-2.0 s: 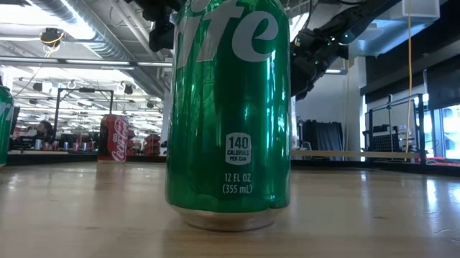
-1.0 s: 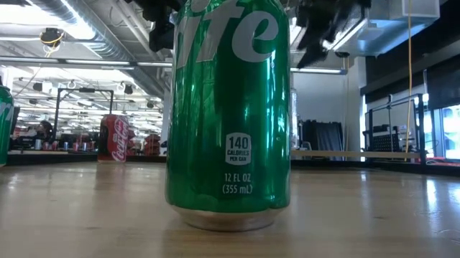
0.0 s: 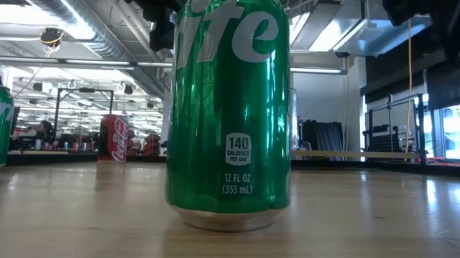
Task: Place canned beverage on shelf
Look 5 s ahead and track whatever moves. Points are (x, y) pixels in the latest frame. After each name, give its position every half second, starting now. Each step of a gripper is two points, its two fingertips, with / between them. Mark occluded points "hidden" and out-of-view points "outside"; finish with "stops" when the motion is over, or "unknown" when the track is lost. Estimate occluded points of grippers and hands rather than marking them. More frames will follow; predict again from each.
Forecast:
silver and orange Celsius can: hidden hidden hidden (405, 83) (343, 44) (292, 13) (285, 9) (283, 9) (276, 9) (264, 11) (287, 30)
robot's left gripper: (203, 55)/(211, 30) (203, 55)/(211, 30) (203, 55)/(211, 30) (203, 55)/(211, 30) (233, 40)/(244, 12) (249, 47)/(259, 16) (246, 20)/outside (242, 26)/(243, 19) (245, 33)/(245, 33) (247, 32)/(247, 32) (228, 13)/(228, 13)
robot's right gripper: (443, 38)/(456, 60) outside outside outside (345, 30)/(339, 44) outside/(296, 15) outside/(299, 15) outside/(293, 11) outside/(287, 6) outside outside/(285, 8)

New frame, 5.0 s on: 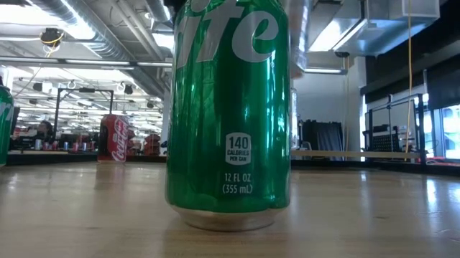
silver and orange Celsius can: (287, 30) (292, 68) (290, 99) (289, 114) stops
robot's left gripper: (228, 13)/(228, 13) (216, 10)/(216, 10) (215, 8)/(215, 7) (216, 9)/(216, 9) (216, 10)/(216, 10) (216, 13)/(216, 13) (220, 4)/outside outside outside outside outside
robot's right gripper: outside/(285, 8) (290, 46)/(288, 52) (284, 80)/(284, 85) (284, 91)/(284, 95) (283, 92)/(284, 96) (290, 75)/(290, 80) outside/(299, 23) outside/(343, 12) outside outside outside/(222, 15)

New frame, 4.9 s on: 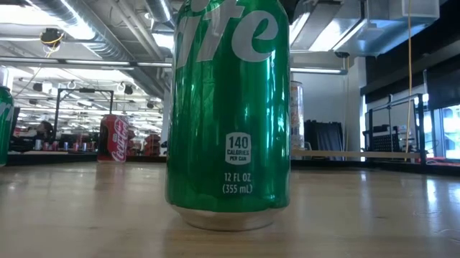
green Sprite can: (229, 108) (217, 108) (255, 110) (283, 110) (285, 111) (289, 111) (293, 112) (307, 82) (333, 36) (341, 57) (334, 96)
robot's left gripper: outside outside outside outside outside outside outside outside outside outside (225, 8)/outside
robot's right gripper: outside/(221, 7) outside/(220, 60) outside/(242, 59) outside/(255, 20) (258, 4)/(265, 62) (266, 24)/(272, 74) (277, 48)/(286, 100) (287, 50)/(289, 85) outside/(314, 16) (345, 45)/(333, 53) (328, 81)/(328, 86)

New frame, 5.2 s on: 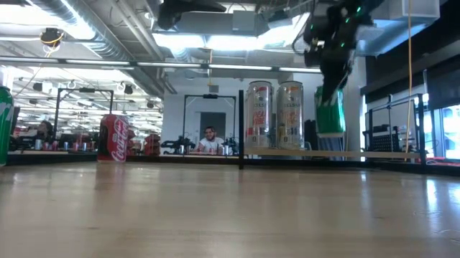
green Sprite can: (330, 111) (316, 115) (316, 125) stops
robot's left gripper: (226, 8)/outside outside outside outside outside (193, 32)/outside (88, 46)/(77, 15) (50, 47)/(26, 19) (16, 74)/outside outside (4, 108)/outside
robot's right gripper: (322, 100)/(324, 105) (310, 104)/(312, 109) (310, 114)/(312, 119) (311, 112)/(315, 118) (317, 38)/(319, 57) outside/(322, 19) (325, 5)/(318, 36) (323, 3)/(317, 34) (318, 9)/(316, 37) (308, 22)/(309, 48) (301, 24)/(303, 49)

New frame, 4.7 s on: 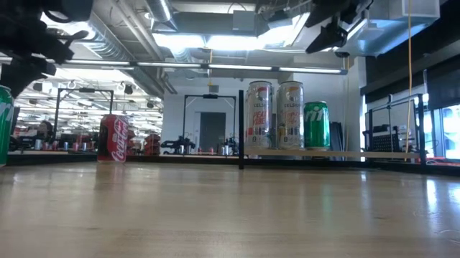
green Sprite can: (1, 126) (1, 126) (59, 101) (117, 76) (168, 86) (219, 95) (262, 102) (271, 100) (269, 113) (272, 121) (274, 127)
robot's left gripper: outside (2, 112)/outside (43, 91)/(15, 82) (126, 68)/(114, 53) (194, 63)/(193, 45) (231, 75)/(237, 55) (251, 88)/(264, 74) (275, 80)/(293, 66) (278, 89)/(284, 76) (289, 104)/(279, 94) (293, 103)/(278, 94)
robot's right gripper: (305, 27)/(307, 53) (302, 21)/(303, 48) (315, 5)/(309, 42) (345, 10)/(328, 39) (338, 52)/(324, 71) (306, 98)/(306, 99) (297, 124)/(297, 124) (293, 144)/(293, 144) (328, 136)/(328, 136) (335, 131)/(335, 131) (330, 125)/(329, 126)

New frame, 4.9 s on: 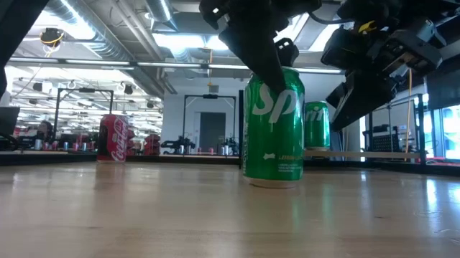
green Sprite can: (274, 127) (273, 127) (272, 128) (276, 117) (283, 97) (290, 77) (321, 74) (335, 95) (327, 117) (322, 123) (321, 124)
robot's left gripper: (294, 102)/(280, 91) (277, 49)/(269, 33) (208, 28)/(211, 7) (179, 53)/(192, 11) (180, 53)/(193, 9) (183, 54)/(196, 14) (190, 63)/(204, 25) (191, 64)/(206, 27) (193, 66)/(208, 31) (193, 66)/(208, 31) (190, 60)/(203, 18)
robot's right gripper: (331, 128)/(331, 128) (303, 68)/(295, 83) (269, 32)/(259, 70) (267, 38)/(255, 76) (263, 101)/(255, 121) (264, 71)/(258, 92) (321, 46)/(315, 61) (331, 87)/(331, 95) (317, 108)/(322, 115) (311, 114)/(317, 119) (315, 95)/(322, 102)

